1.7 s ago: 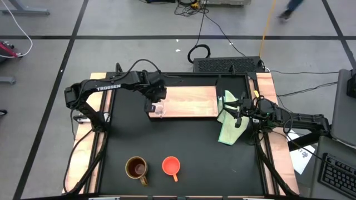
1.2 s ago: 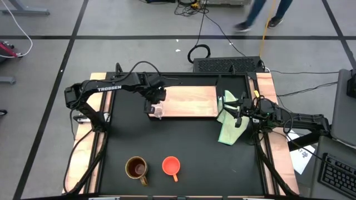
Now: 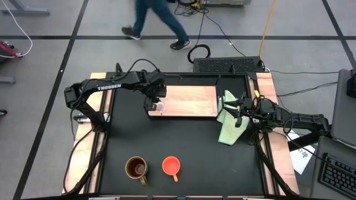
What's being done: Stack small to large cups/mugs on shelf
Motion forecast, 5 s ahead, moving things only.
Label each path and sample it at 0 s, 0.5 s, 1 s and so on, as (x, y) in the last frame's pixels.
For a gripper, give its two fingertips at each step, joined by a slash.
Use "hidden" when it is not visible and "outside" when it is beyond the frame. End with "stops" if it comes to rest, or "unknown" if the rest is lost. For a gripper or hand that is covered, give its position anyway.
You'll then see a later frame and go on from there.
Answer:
left gripper: (155, 106)/(155, 102) (156, 105)/(156, 99) (169, 95)/(168, 90) (151, 98)/(151, 95) (143, 107)/(143, 105) (142, 113)/(142, 111) (142, 115)/(142, 114) (142, 117)/(142, 115) stops
right gripper: (224, 103)/(223, 108) (224, 103)/(223, 108) (224, 103)/(223, 108) (224, 103)/(223, 108) (223, 104)/(223, 108) (222, 108)/(221, 110) (217, 116)/(217, 118) (214, 123)/(214, 125) (211, 128)/(212, 130) (206, 131)/(208, 136) (198, 134)/(202, 144)

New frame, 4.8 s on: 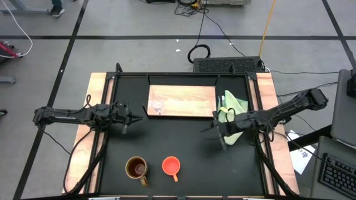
left gripper: (143, 118)/(143, 117) (143, 118)/(143, 116) (143, 117)/(143, 116) (144, 118)/(144, 116) (144, 118)/(144, 116) (144, 118)/(144, 116) (143, 121)/(143, 120) (142, 123)/(142, 121) (141, 123)/(141, 122) (145, 128)/(146, 126) (150, 134)/(151, 132)
right gripper: (201, 131)/(205, 141) (193, 139)/(197, 149) (181, 143)/(186, 154) (178, 153)/(184, 164) (174, 153)/(180, 164) (172, 154)/(177, 165) (173, 152)/(180, 163) (187, 145)/(191, 152) (204, 137)/(205, 139) (209, 134)/(210, 135) (212, 132)/(212, 134)

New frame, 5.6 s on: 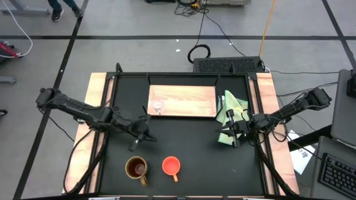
orange mug: (171, 167) (171, 167) (171, 167) (171, 167) (171, 167) (171, 167) (170, 168) (168, 169) (169, 163) (170, 154) (169, 142)
left gripper: (156, 141)/(157, 139) (161, 154)/(163, 152) (167, 161)/(169, 157) (169, 163)/(172, 160) (169, 164)/(172, 159) (169, 164)/(172, 157) (168, 163)/(171, 158) (167, 163)/(169, 159) (168, 157)/(170, 154) (169, 149)/(172, 146) (168, 135)/(170, 133)

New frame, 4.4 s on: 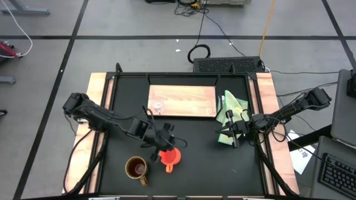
orange mug: (170, 157) (169, 145) (168, 133) (168, 121) (173, 111) (176, 102) (176, 101) (177, 102) (178, 104) (179, 107) (179, 108)
left gripper: (169, 152)/(172, 149) (168, 138)/(170, 136) (167, 125)/(168, 122) (167, 112)/(168, 110) (173, 102)/(174, 100) (176, 93)/(178, 91) (177, 93)/(178, 91) (178, 95)/(180, 92) (180, 97)/(181, 94) (180, 99)/(182, 97) (181, 101)/(182, 99)

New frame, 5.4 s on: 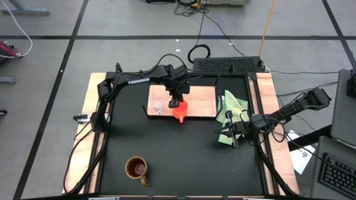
left gripper: (181, 103)/(182, 100) (182, 100)/(183, 98) (182, 98)/(183, 96) (181, 98)/(182, 95) (181, 99)/(182, 96) (181, 100)/(182, 96) (181, 101)/(183, 94) (182, 97)/(183, 90) (179, 95)/(181, 88) (166, 101)/(167, 97) (153, 108)/(153, 105)

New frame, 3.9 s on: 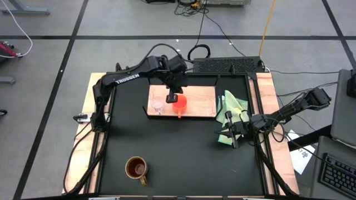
left gripper: (182, 93)/(184, 87) (169, 100)/(170, 95) (155, 106)/(156, 103) (149, 113)/(149, 111) (149, 115)/(149, 113) (148, 116)/(148, 114) (148, 116)/(148, 114) (147, 120)/(147, 118) (141, 130)/(142, 128) (139, 138)/(140, 136) (137, 146)/(139, 144)

